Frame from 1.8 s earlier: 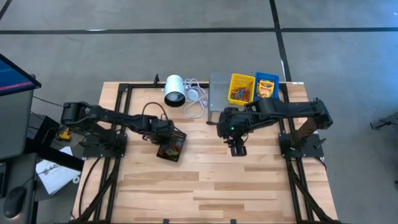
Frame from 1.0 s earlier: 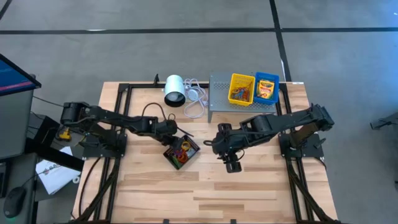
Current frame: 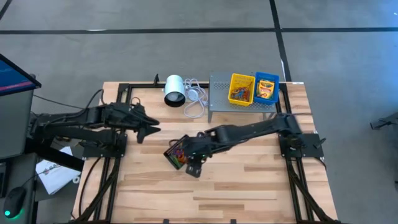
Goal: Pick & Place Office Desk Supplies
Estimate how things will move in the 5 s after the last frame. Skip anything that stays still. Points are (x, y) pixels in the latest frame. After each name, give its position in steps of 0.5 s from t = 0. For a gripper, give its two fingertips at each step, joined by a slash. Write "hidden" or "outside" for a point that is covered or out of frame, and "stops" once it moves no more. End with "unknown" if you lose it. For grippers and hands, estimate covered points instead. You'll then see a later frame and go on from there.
black basket with rubber bands: (182, 152) (182, 152) (182, 152) (182, 152) (182, 152) (183, 151) (184, 150) (185, 147) (184, 141) (193, 116) (207, 98)
robot's left gripper: (160, 124)/(162, 130) (158, 126)/(160, 132) (158, 123)/(160, 129) (158, 123)/(160, 129) (158, 123)/(160, 129) (158, 123)/(160, 129) (158, 123)/(160, 129) (158, 123)/(160, 129) (156, 122)/(158, 128) (150, 114)/(149, 121) (155, 110)/(154, 116)
robot's right gripper: (188, 163)/(190, 156) (191, 171)/(189, 163) (189, 166)/(187, 159) (191, 159)/(189, 153) (193, 160)/(190, 153) (195, 161)/(192, 155) (193, 162)/(192, 159) (189, 157)/(189, 157) (186, 155)/(186, 155) (182, 125)/(182, 125) (194, 98)/(194, 98)

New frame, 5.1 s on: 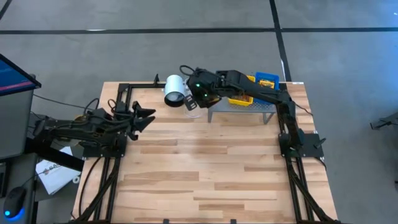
black basket with rubber bands: (210, 95) (213, 91) (214, 90) (215, 90) (215, 91) (214, 92) (214, 90) (215, 89) stops
robot's right gripper: (195, 96)/(195, 96) (199, 92)/(199, 92) (199, 93)/(199, 93) (203, 93)/(203, 93) (204, 95)/(204, 95) (202, 97)/(202, 97) (203, 96)/(203, 96) (205, 94)/(205, 94) stops

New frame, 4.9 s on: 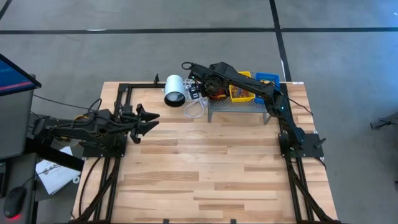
robot's right gripper: (206, 93)/(207, 92) (205, 95)/(209, 94) (205, 95)/(210, 93) (204, 95)/(209, 93) (205, 93)/(210, 91) (203, 92)/(209, 90) (204, 89)/(209, 87) (196, 80)/(199, 79) (192, 80)/(192, 80) (192, 84)/(192, 84) (195, 83)/(195, 83)

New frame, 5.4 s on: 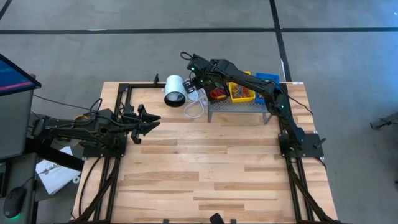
robot's left gripper: (161, 117)/(161, 122) (161, 117)/(161, 122) (161, 117)/(161, 122) (161, 117)/(161, 122) (161, 118)/(161, 123) (162, 119)/(161, 124) (157, 116)/(157, 121) (145, 109)/(144, 114) (151, 114)/(151, 120) (160, 121)/(160, 127) (162, 125)/(162, 131)
robot's right gripper: (197, 83)/(197, 83) (199, 83)/(199, 83) (201, 81)/(201, 81) (204, 82)/(204, 82) (201, 83)/(201, 83) (198, 79)/(201, 78) (225, 83)/(227, 81) (269, 98)/(271, 96) (264, 127)/(264, 124) (259, 137)/(258, 134) (253, 142)/(252, 139)

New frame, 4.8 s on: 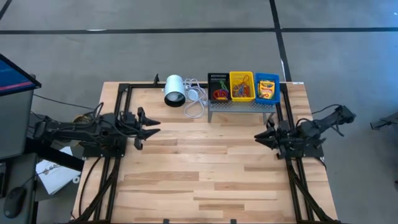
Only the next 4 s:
robot's right gripper: (255, 140)/(254, 137) (251, 145)/(250, 143) stops

